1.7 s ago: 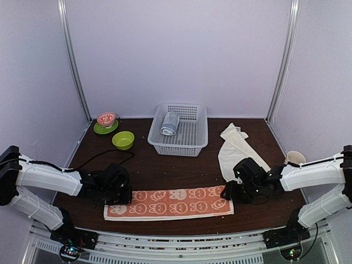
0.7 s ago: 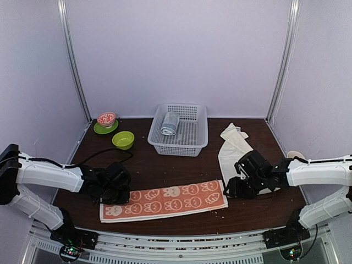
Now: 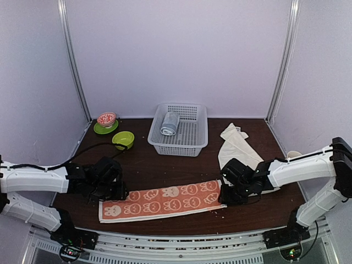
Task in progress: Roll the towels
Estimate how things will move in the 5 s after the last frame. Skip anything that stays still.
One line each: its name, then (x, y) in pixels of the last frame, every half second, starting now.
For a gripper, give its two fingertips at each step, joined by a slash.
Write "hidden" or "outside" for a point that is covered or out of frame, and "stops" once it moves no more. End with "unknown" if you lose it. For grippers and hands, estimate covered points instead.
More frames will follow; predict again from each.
orange bunny-print towel: (163, 202) (174, 200) (185, 197) (187, 195) (187, 193) (178, 197) (173, 200) (171, 200) (170, 201) (169, 201) (167, 202)
robot's left gripper: (118, 193)/(128, 193) (119, 191)/(129, 191) (136, 191)/(145, 192) (147, 185)/(155, 186) (143, 184)/(152, 185) (129, 184)/(138, 185) (120, 190)/(129, 190) (118, 191)/(127, 191) (118, 192)/(127, 191) stops
robot's right gripper: (218, 201)/(226, 202) (227, 202)/(227, 202) (245, 183)/(245, 183) (247, 169)/(248, 169) (233, 172)/(233, 172) (191, 188)/(192, 188) (168, 195)/(168, 195) (161, 195)/(162, 195) (156, 198)/(157, 198) (153, 204)/(153, 204) (151, 202)/(164, 197)

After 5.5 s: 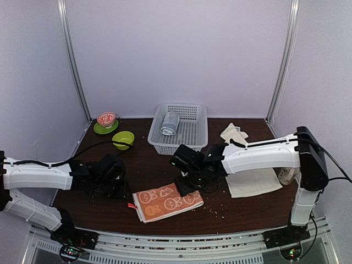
orange bunny-print towel: (167, 201) (167, 201) (172, 199) (178, 196) stops
robot's left gripper: (122, 192)/(130, 192) (122, 193)/(131, 193) (122, 194)/(131, 194) (131, 185)/(140, 185) (157, 189)/(161, 189) (153, 192)/(161, 192) (158, 196)/(166, 197) (156, 199)/(165, 200) (167, 179)/(178, 181) (171, 190)/(180, 191) (170, 190)/(178, 192)
robot's right gripper: (179, 189)/(192, 183) (188, 186)/(200, 182) (199, 186)/(208, 183) (199, 183)/(209, 181) (209, 200)/(214, 199) (208, 190)/(216, 189) (196, 181)/(202, 180) (202, 182)/(209, 181) (199, 185)/(206, 184) (208, 201)/(216, 201) (204, 196)/(214, 198)

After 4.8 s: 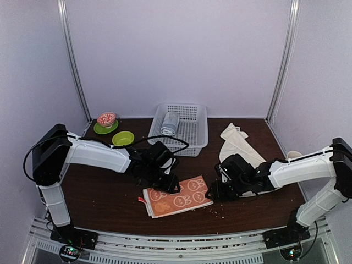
orange bunny-print towel: (178, 196) (178, 196) (181, 196) (190, 194) (189, 196) (188, 197) (186, 200) stops
robot's left gripper: (171, 189)/(180, 191) (169, 191)/(177, 193) (170, 191)/(178, 193) (169, 192)/(177, 194) (171, 194)/(179, 196) (172, 195)/(179, 196) (172, 195)/(180, 196) (167, 191)/(176, 193) (177, 183)/(185, 185) (193, 185)/(200, 185) (200, 186)/(204, 186)
robot's right gripper: (206, 196)/(215, 197) (202, 194)/(209, 198) (209, 198)/(209, 198) (221, 189)/(222, 189) (212, 193)/(212, 193) (207, 198)/(208, 197) (198, 204)/(201, 203) (197, 206)/(203, 203) stops

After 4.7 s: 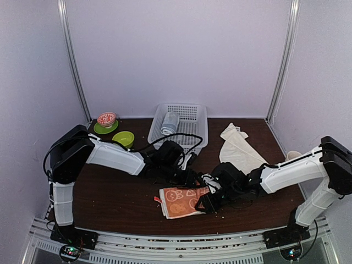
orange bunny-print towel: (184, 201) (185, 201) (186, 201) (184, 201) (182, 201) (182, 201) (183, 201) (183, 201) (182, 201) (185, 201) (193, 199)
robot's left gripper: (197, 186)/(203, 186) (199, 191)/(200, 191) (197, 191)/(197, 191) (195, 192)/(195, 192) (188, 191)/(194, 191) (198, 184)/(201, 185) (195, 193)/(196, 193) (195, 193)/(196, 193) (195, 193)/(195, 193) (194, 194)/(194, 194) (184, 190)/(186, 191)
robot's right gripper: (196, 208)/(205, 204) (197, 209)/(207, 204) (205, 192)/(216, 190) (203, 205)/(215, 202) (202, 210)/(214, 205) (203, 209)/(215, 204) (204, 208)/(216, 203) (202, 195)/(213, 197) (199, 197)/(207, 201) (201, 202)/(202, 202) (216, 194)/(217, 194)

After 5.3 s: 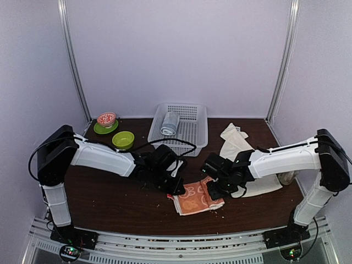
orange bunny-print towel: (198, 197) (195, 198) (193, 199) (191, 199) (188, 199) stops
robot's left gripper: (183, 192)/(185, 193) (185, 195)/(185, 195) (186, 196)/(186, 196) (184, 196)/(184, 196) (181, 191)/(181, 191) (189, 186)/(189, 186) stops
robot's right gripper: (215, 193)/(215, 193) (209, 193)/(210, 192) (201, 195)/(204, 194) (190, 201)/(200, 198) (184, 204)/(198, 200) (182, 202)/(195, 199) (182, 202)/(195, 199) (193, 195)/(207, 191) (202, 202)/(215, 198) (193, 212)/(206, 206) (193, 202)/(207, 197)

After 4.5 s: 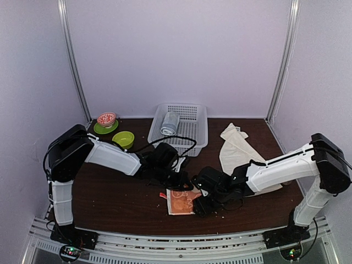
orange bunny-print towel: (186, 200) (186, 199) (186, 198) (187, 197) (198, 195) (201, 195) (199, 194) (198, 193) (197, 192) stops
robot's left gripper: (192, 188)/(192, 188) (191, 188)/(191, 188) (191, 188)/(191, 188) (187, 188)/(187, 188) (183, 186)/(184, 186) (188, 183)/(188, 183) (190, 187)/(190, 187) (195, 184)/(195, 184) stops
robot's right gripper: (194, 212)/(207, 205) (193, 205)/(207, 200) (192, 197)/(203, 199) (194, 198)/(196, 198) (210, 194)/(213, 193) (211, 191)/(213, 190) (209, 191)/(211, 189) (206, 190)/(208, 189) (198, 192)/(205, 188) (197, 188)/(208, 185) (201, 189)/(213, 188)

